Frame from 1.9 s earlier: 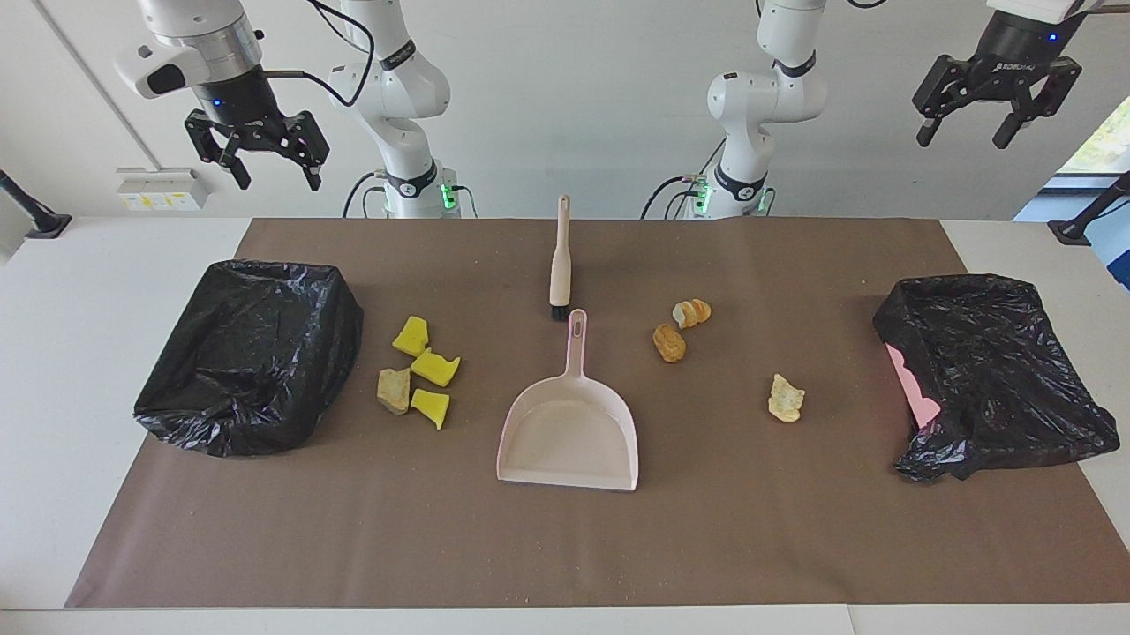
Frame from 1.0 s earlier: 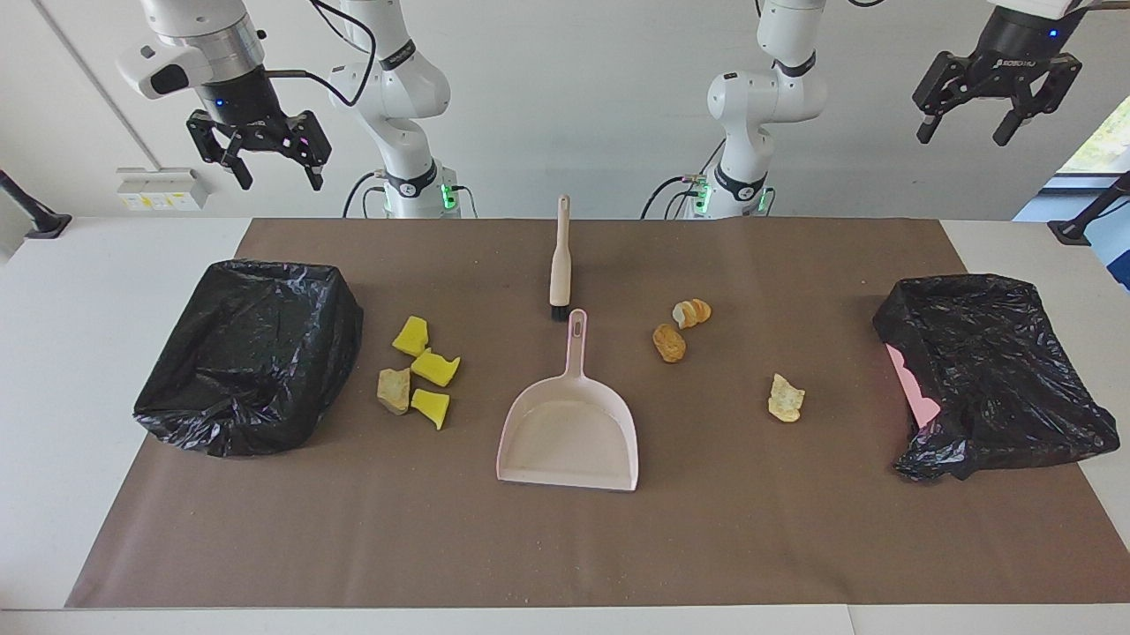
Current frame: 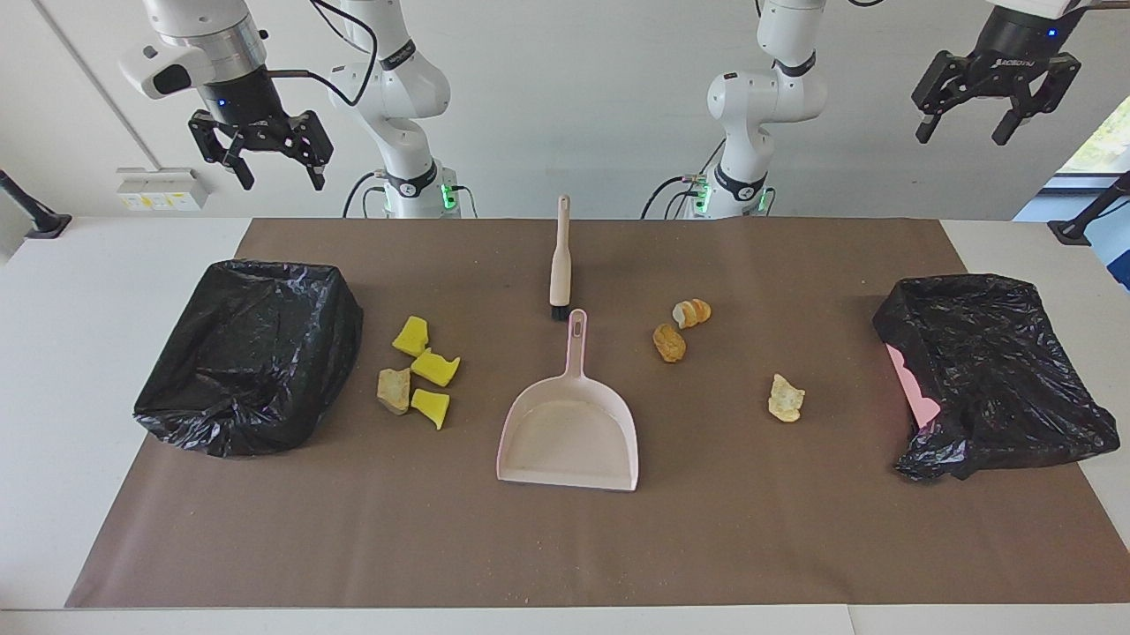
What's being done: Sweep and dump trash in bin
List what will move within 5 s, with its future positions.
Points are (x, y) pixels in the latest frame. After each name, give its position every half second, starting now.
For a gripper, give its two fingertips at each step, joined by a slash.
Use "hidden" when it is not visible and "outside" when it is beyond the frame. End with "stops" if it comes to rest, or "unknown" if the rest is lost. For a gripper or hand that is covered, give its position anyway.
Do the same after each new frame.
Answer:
robot's left gripper: (927, 138)/(999, 139) (923, 138)/(995, 139) (921, 138)/(993, 139) (914, 142)/(985, 144) (880, 143)/(948, 146) (778, 167)/(839, 170) (676, 185)/(729, 188) (610, 185)/(657, 192) (560, 203)/(603, 210) (551, 207)/(592, 213) (551, 221)/(589, 227)
robot's right gripper: (253, 186)/(318, 187) (253, 186)/(318, 187) (253, 186)/(318, 187) (253, 186)/(318, 187) (253, 186)/(318, 187) (253, 186)/(318, 187) (253, 187)/(319, 188) (283, 214)/(346, 213) (349, 276)/(410, 272) (378, 310)/(439, 308) (386, 314)/(446, 312)

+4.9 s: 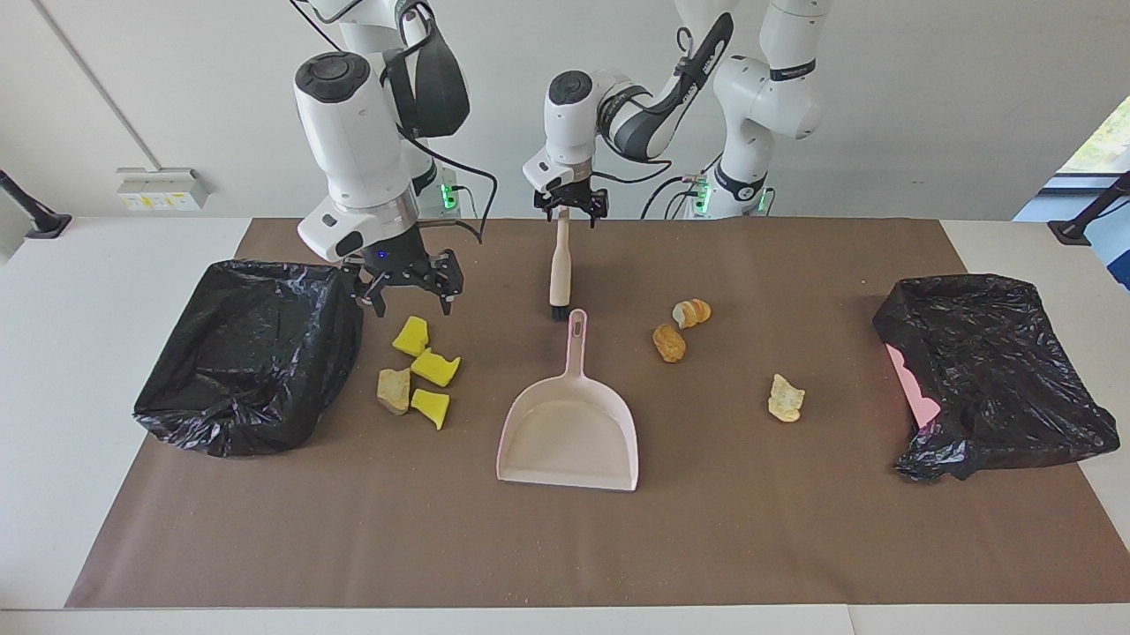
pink dustpan: (569, 423) (569, 423) (569, 423) (569, 423) (569, 423) (569, 423) (577, 422) (594, 403) (594, 378) (588, 355) (590, 351)
beige hand brush: (561, 263) (561, 265) (577, 258) (669, 269) (786, 323) (840, 361) (837, 378) (773, 370) (753, 343) (753, 313) (757, 283)
small croissant: (786, 399) (786, 399) (786, 399) (786, 399) (786, 399) (786, 399) (786, 399) (741, 392) (706, 378) (682, 365) (682, 365)
robot's left gripper: (550, 219)/(589, 225) (561, 226)/(577, 229) (576, 220)/(588, 221) (654, 226)/(667, 225) (764, 273)/(777, 272) (824, 308)/(839, 307) (824, 330)/(839, 329) (775, 321)/(789, 324) (718, 298)/(731, 302) (747, 259)/(761, 260) (733, 236)/(745, 233)
robot's right gripper: (385, 313)/(445, 311) (428, 330)/(485, 330) (483, 347)/(538, 349) (530, 359)/(582, 360) (542, 354)/(591, 355) (546, 349)/(593, 349) (562, 348)/(579, 347) (545, 338)/(560, 330) (526, 337)/(535, 326) (517, 327)/(524, 315) (521, 324)/(528, 312)

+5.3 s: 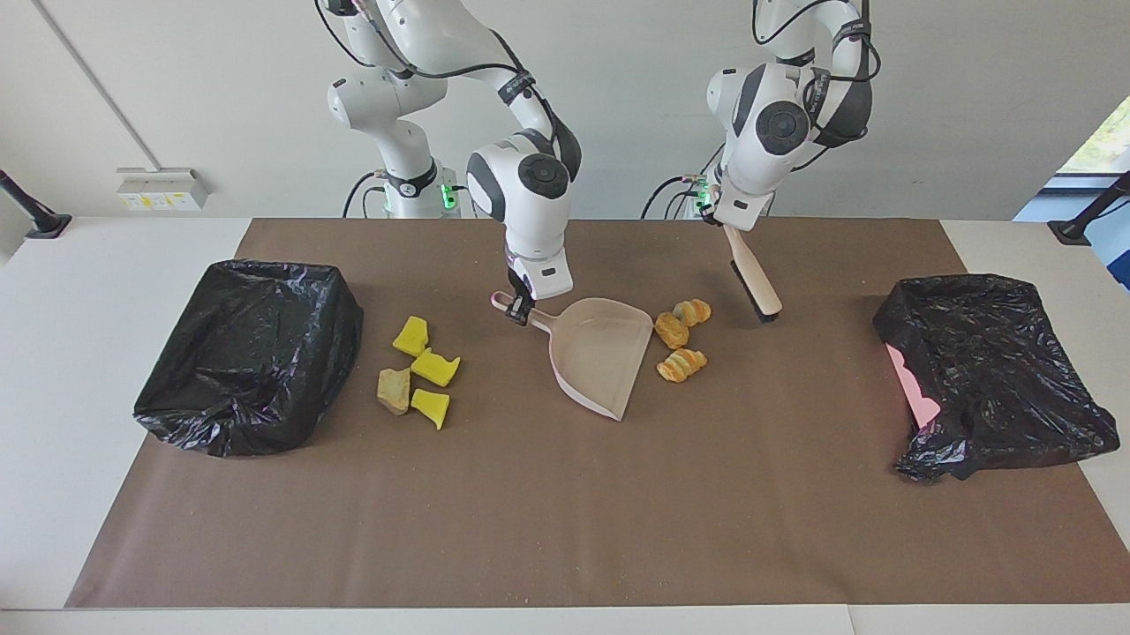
beige hand brush: (747, 265) (700, 256) (691, 285) (673, 304) (641, 305) (660, 314) (700, 338) (671, 336) (649, 317) (670, 310) (668, 289)
brown bread roll: (671, 330) (674, 330) (664, 332) (641, 327) (610, 316) (598, 313) stops
small croissant: (690, 312) (690, 312) (694, 324) (660, 342) (616, 345) (600, 343) stops
small croissant: (682, 365) (682, 365) (682, 365) (663, 374) (642, 384) (637, 385) (637, 385) (618, 376) (593, 365) (584, 362) (573, 365)
robot's left gripper: (720, 224)/(731, 219) (671, 223)/(681, 218) (655, 261)/(664, 256) (657, 276)/(667, 273) (625, 259)/(636, 260) (648, 255)/(660, 257) (711, 296)/(723, 300) (679, 292)/(691, 296) (647, 273)/(659, 278) (666, 263)/(678, 265) (654, 248)/(666, 247)

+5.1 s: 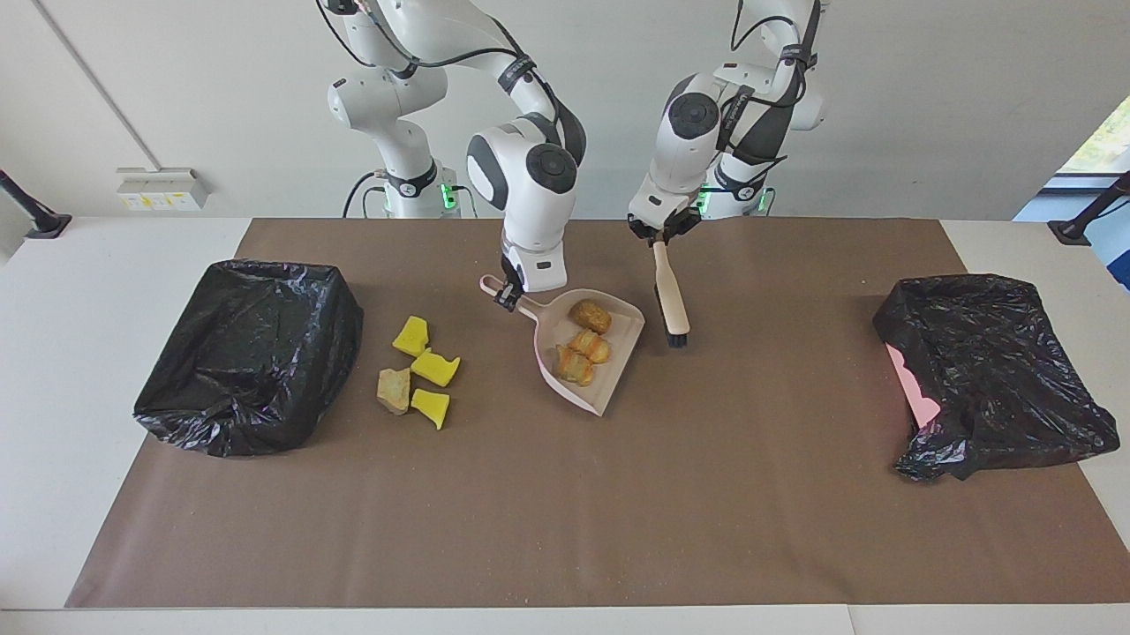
pink dustpan: (579, 344) (476, 340) (341, 336) (230, 328) (209, 319) (198, 306) (175, 275) (222, 266) (341, 296) (439, 324) (480, 342)
beige hand brush: (667, 286) (639, 267) (603, 243) (594, 243) stops
brown bread roll: (590, 316) (496, 309) (367, 305) (263, 299) (264, 298) (284, 294) (307, 286) (307, 286) hidden (307, 286) (307, 286)
small croissant: (590, 346) (488, 342) (356, 338) (250, 330) (250, 325) (269, 316) (277, 302) (277, 302) hidden (277, 302) (277, 302)
small croissant: (572, 365) (464, 362) (326, 359) (220, 352) (224, 347) (247, 342) (291, 335) stops
robot's left gripper: (651, 245)/(663, 244) (622, 230)/(633, 229) (586, 204)/(597, 204) (579, 207)/(590, 207) (575, 216)/(612, 215) (650, 229)/(700, 235) (790, 190)/(854, 194) (832, 196)/(898, 200) (870, 197)/(936, 198) stops
robot's right gripper: (509, 309)/(517, 298) (401, 292)/(413, 280) (257, 292)/(273, 279) (123, 278)/(138, 266) (110, 288)/(120, 273) (94, 282)/(100, 266) (67, 231)/(76, 215) (102, 205)/(115, 191) (255, 239)/(270, 228) (363, 266)/(378, 257) (407, 274)/(422, 266)

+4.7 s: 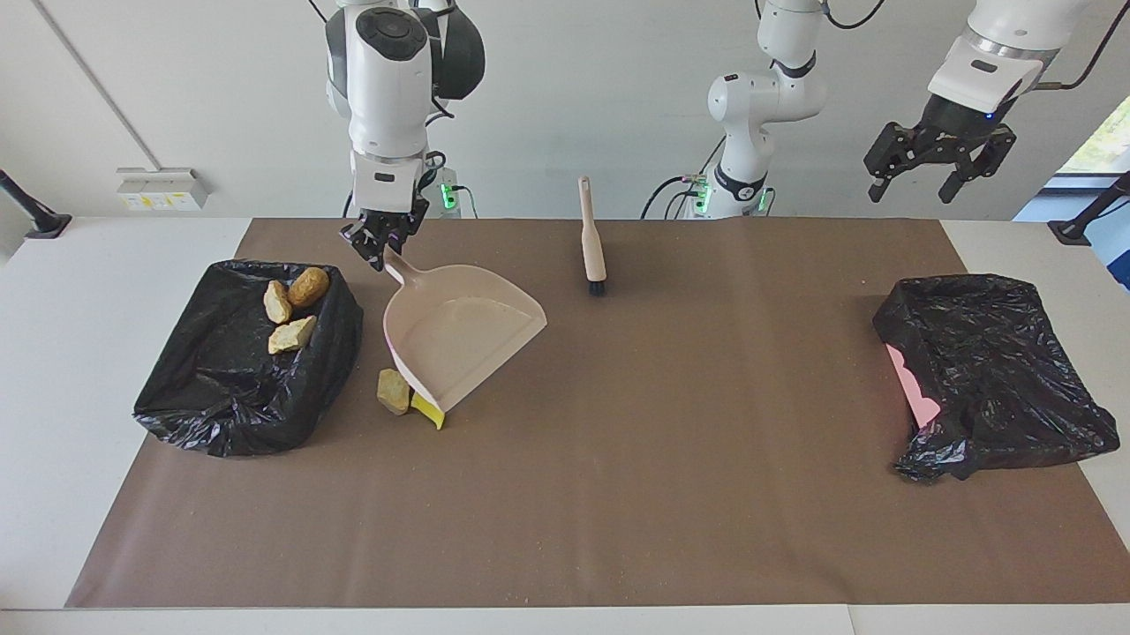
pink dustpan: (456, 328) (497, 352) (535, 386) (588, 407) (603, 418) stops
robot's left gripper: (878, 197)/(944, 197) (878, 198)/(944, 198) (892, 193)/(957, 193) (898, 185)/(966, 187) (888, 182)/(956, 185) (897, 179)/(965, 180) stops
robot's right gripper: (377, 267)/(392, 259) (423, 285)/(439, 277) (495, 312)/(512, 308) (579, 330)/(595, 330) (592, 347)/(608, 346) (579, 345)/(620, 344) (523, 303)/(576, 305) (487, 236)/(544, 238) (512, 214)/(563, 213) (552, 202)/(596, 200) (572, 212)/(613, 208)

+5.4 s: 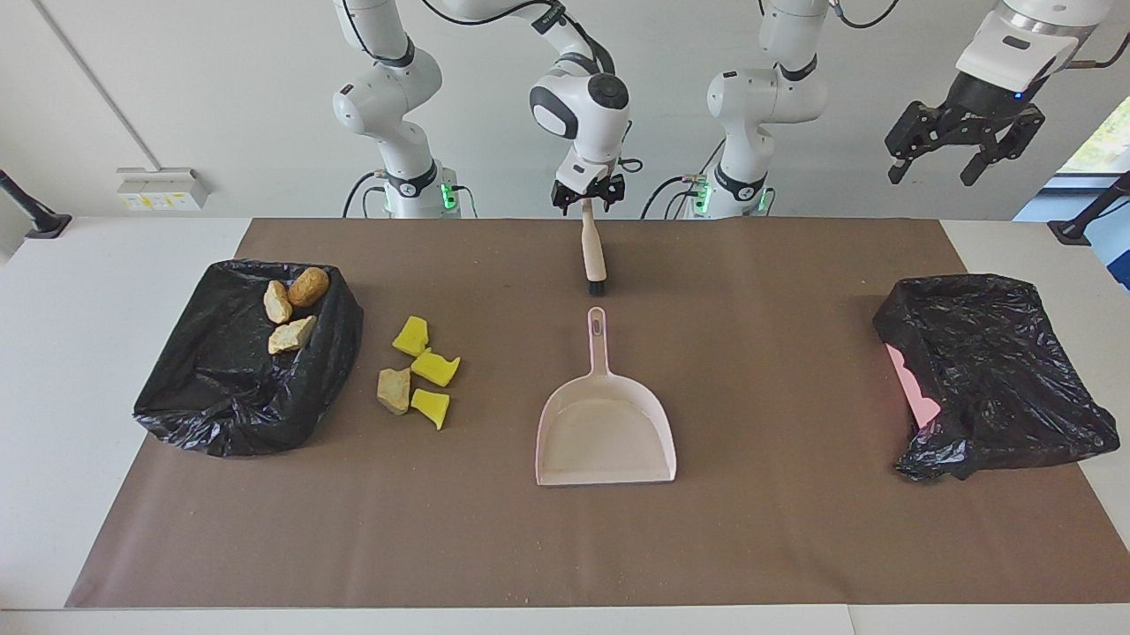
pink dustpan: (604, 420) (604, 420) (604, 420) (604, 420) (604, 420) (601, 421) (600, 421) (604, 414) (600, 394) (592, 378) (583, 368)
beige hand brush: (591, 242) (591, 242) (585, 241) (534, 253) (448, 295) (403, 342) (376, 374) (401, 363) (438, 346) (444, 340) (477, 333)
yellow sponge piece: (411, 335) (411, 335) (411, 335) (411, 335) (411, 335) (411, 335) (411, 335) (413, 335) (418, 333) (438, 330) (470, 325)
yellow sponge piece: (434, 369) (434, 369) (434, 369) (434, 369) (434, 369) (434, 369) (434, 369) (445, 368) (493, 363) (510, 360) (540, 355)
yellow sponge piece: (431, 407) (431, 407) (431, 407) (431, 407) (431, 407) (431, 407) (431, 407) (439, 407) (477, 404) (483, 404) (493, 404)
beige sponge chunk: (394, 390) (394, 390) (394, 390) (394, 390) (394, 390) (394, 390) (395, 388) (411, 377) (464, 360) (478, 358) (504, 354)
robot's left gripper: (898, 179)/(966, 179) (892, 178)/(960, 180) (799, 229)/(866, 234) (660, 323)/(715, 327) (586, 364)/(635, 368) (575, 356)/(621, 361) (599, 363)/(615, 365) (624, 350)/(640, 356) (654, 348)/(663, 360) (653, 343)/(659, 357) (638, 341)/(643, 354)
robot's right gripper: (566, 213)/(605, 210) (571, 210)/(588, 208) (577, 209)/(587, 208) (531, 201)/(543, 201) (447, 256)/(460, 256) (387, 304)/(401, 304) (364, 328)/(378, 328) (392, 316)/(405, 315) (427, 296)/(441, 295) (406, 286)/(420, 285) (445, 289)/(458, 287)

